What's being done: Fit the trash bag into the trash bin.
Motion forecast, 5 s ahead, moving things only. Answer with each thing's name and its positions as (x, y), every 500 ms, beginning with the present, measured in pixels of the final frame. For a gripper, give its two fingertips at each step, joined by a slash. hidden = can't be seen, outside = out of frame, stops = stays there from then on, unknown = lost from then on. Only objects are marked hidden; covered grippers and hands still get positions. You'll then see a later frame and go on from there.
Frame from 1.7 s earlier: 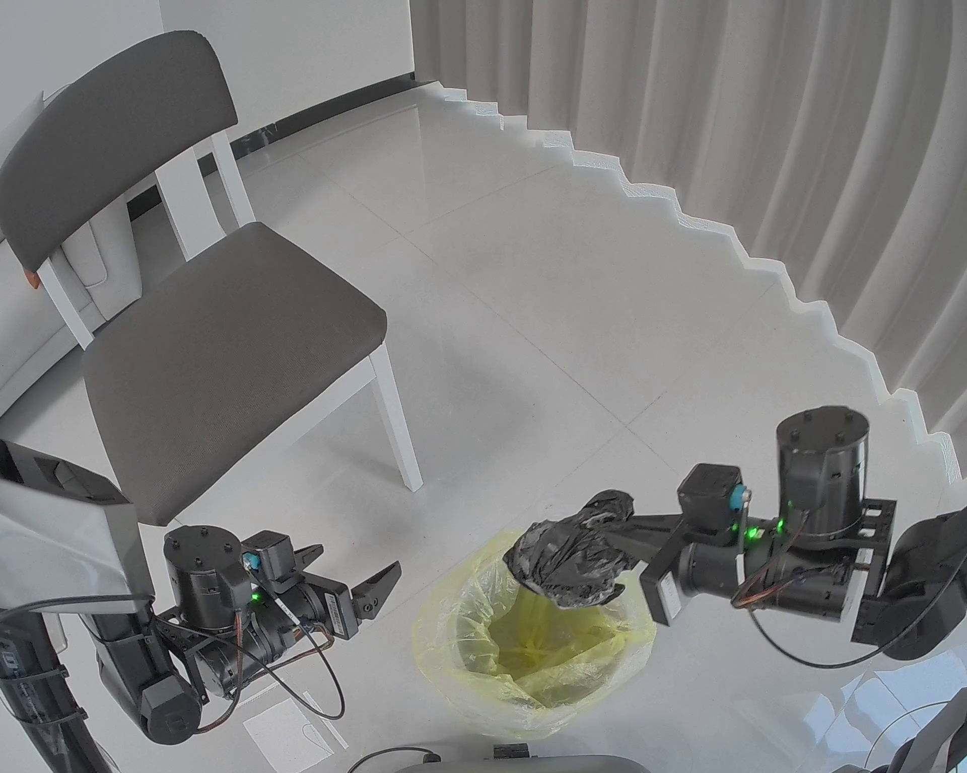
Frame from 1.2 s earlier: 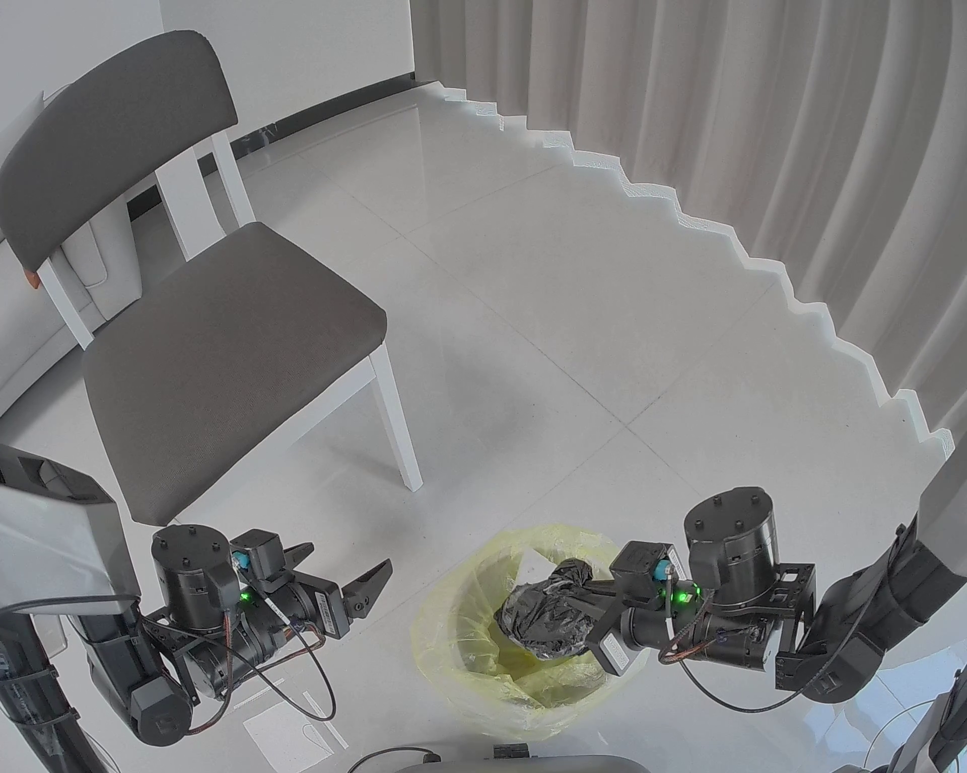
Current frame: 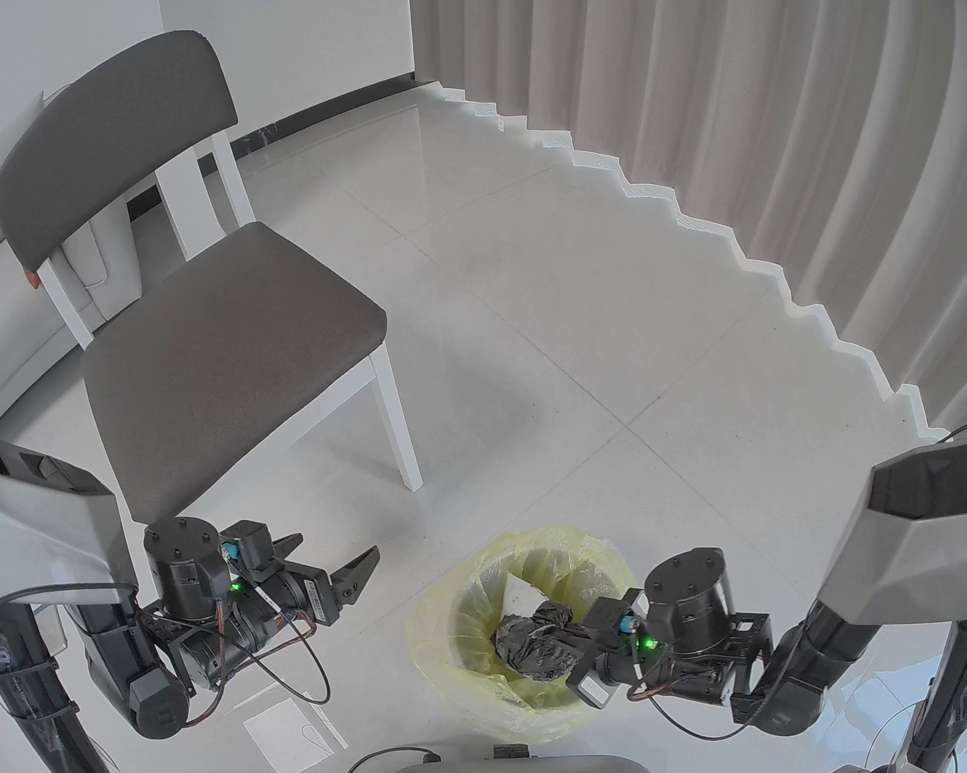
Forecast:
yellow trash bag: (526, 634) (527, 634) (530, 634) (530, 634) (530, 636) (530, 636) (529, 624) (532, 599) (532, 596) (538, 596) (551, 587)
round trash bin: (539, 631) (540, 631) (541, 631) (541, 631) (541, 631) (541, 631) (539, 619) (539, 592) (539, 590) (542, 590) (554, 581)
crumpled black plastic bag: (538, 642) (535, 642) (539, 638) (532, 645) (521, 663) (517, 664) (517, 652) (517, 630) (515, 627) (515, 627) (526, 614)
white wrapper: (524, 602) (527, 602) (535, 607) (532, 625) (527, 631) (523, 636) (524, 624) (523, 604) (523, 601) (523, 601) (538, 590)
robot's left gripper: (304, 541)/(377, 557) (299, 540)/(371, 554) (307, 542)/(380, 557) (306, 541)/(379, 555) (306, 542)/(379, 556) (311, 544)/(385, 560) (339, 554)/(413, 575) (354, 589)/(424, 606) (365, 601)/(429, 615) (378, 609)/(440, 626) (393, 588)/(454, 604)
robot's right gripper: (553, 633)/(556, 629) (556, 645)/(559, 641) (547, 627)/(550, 624) (540, 631)/(543, 628) (522, 645)/(549, 608) (516, 654)/(559, 595) (573, 619)/(630, 559) (653, 530)/(718, 496) (684, 502)/(746, 474) (685, 504)/(746, 475) (668, 526)/(729, 495)

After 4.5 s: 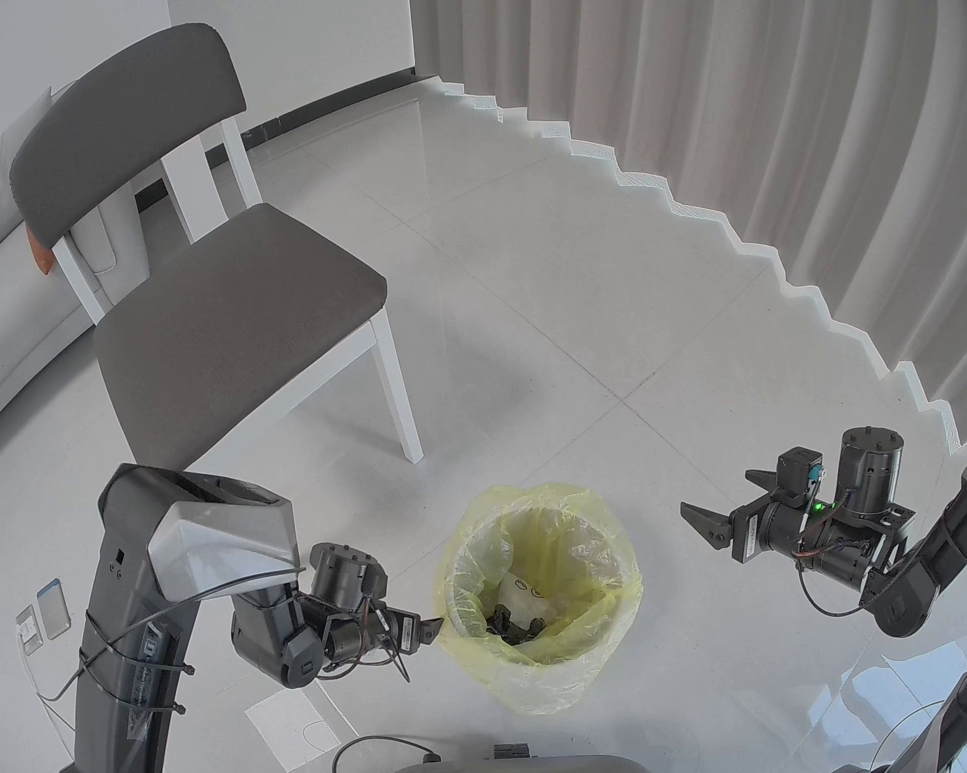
yellow trash bag: (538, 596) (551, 587) (542, 583) (542, 585) (543, 586) (544, 586) (550, 585) (556, 584) (549, 584) stops
round trash bin: (542, 590) (554, 581) stops
crumpled black plastic bag: (515, 627) (526, 614) stops
white wrapper: (523, 601) (538, 590) stops
robot's left gripper: (378, 609)/(440, 626) (393, 588)/(454, 604) (337, 583)/(399, 596) (333, 581)/(395, 594) (363, 579)/(426, 596) (381, 589)/(443, 608) (396, 585)/(456, 604) (408, 576)/(467, 596) (401, 576)/(460, 596) (384, 577)/(442, 595) (360, 558)/(419, 571)
robot's right gripper: (685, 504)/(746, 475) (668, 526)/(729, 495) (631, 543)/(688, 511) (599, 587)/(652, 546) (609, 617)/(656, 571) (621, 636)/(666, 587) (640, 641)/(683, 590) (637, 628)/(678, 581) (629, 624)/(669, 581) (653, 621)/(693, 579) (689, 587)/(732, 543)

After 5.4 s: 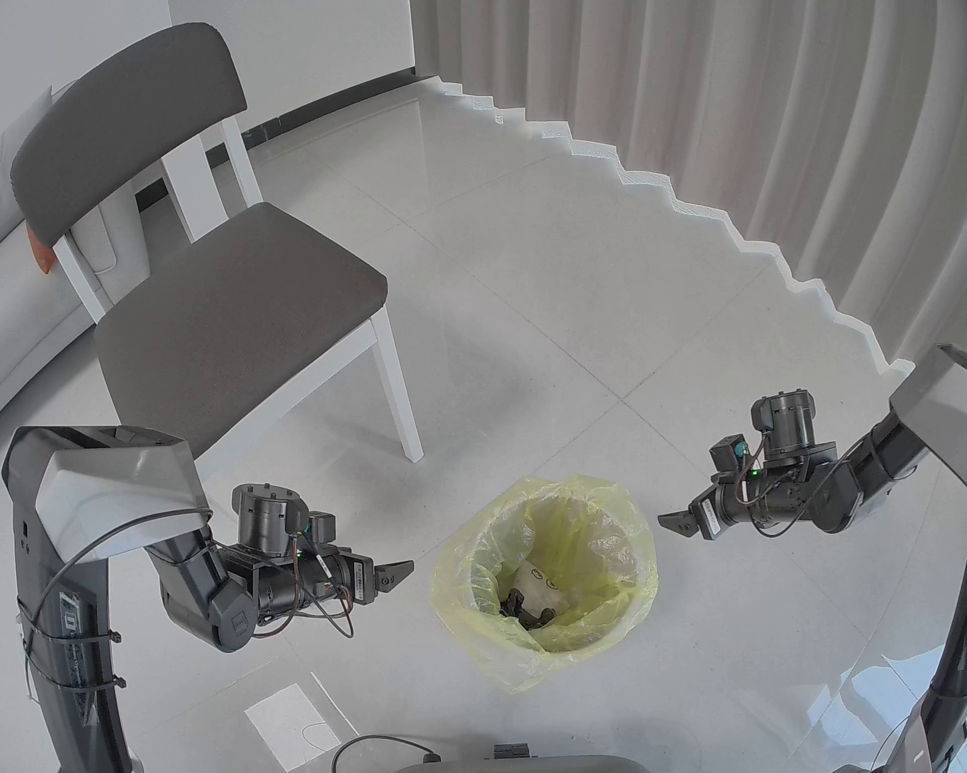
yellow trash bag: (545, 583) (545, 583) (549, 579) (545, 583) (543, 586) (536, 591) (529, 596) stops
robot's left gripper: (352, 554)/(412, 569) (328, 561)/(387, 575) (323, 568)/(381, 582) (322, 570)/(381, 585) (320, 570)/(379, 585) (317, 561)/(376, 575) (291, 517)/(353, 533) (196, 481)/(258, 496) (93, 543)/(145, 583) (41, 631)/(109, 675) (47, 648)/(116, 683)
robot's right gripper: (661, 517)/(712, 481) (618, 517)/(668, 485) (621, 506)/(670, 476) (626, 496)/(675, 466) (615, 521)/(662, 494) (629, 539)/(675, 513) (716, 481)/(767, 453) (824, 428)/(878, 399) (960, 506)/outside (926, 630)/outside (914, 648)/(958, 612)

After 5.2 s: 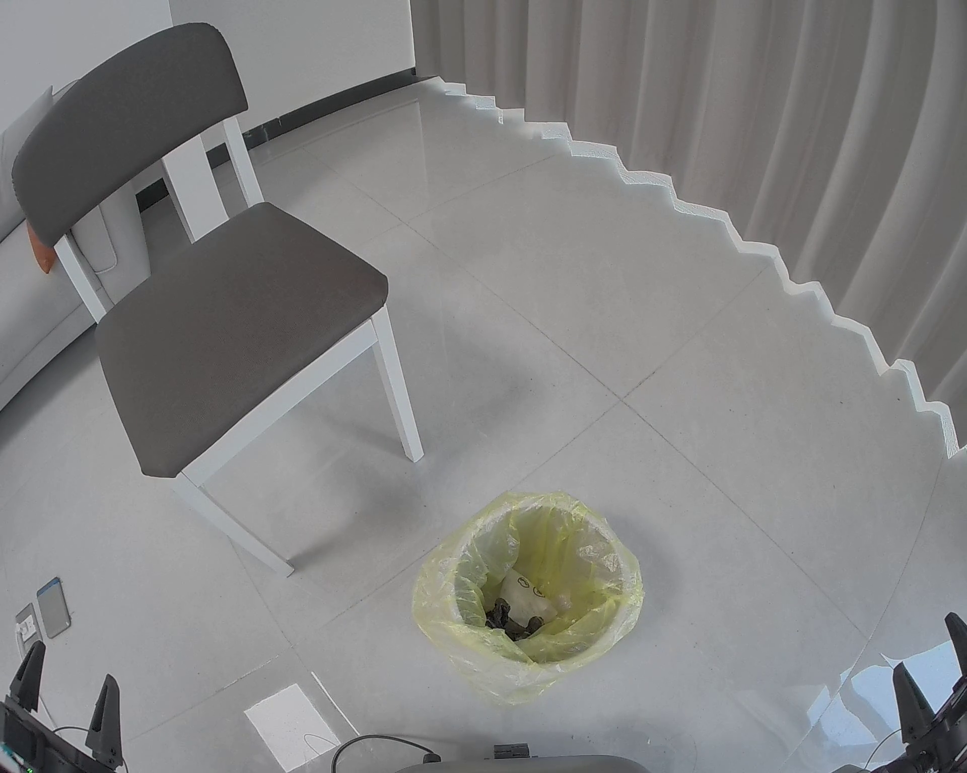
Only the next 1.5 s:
robot's right gripper: (904, 660)/(950, 616) (918, 642)/outside stops

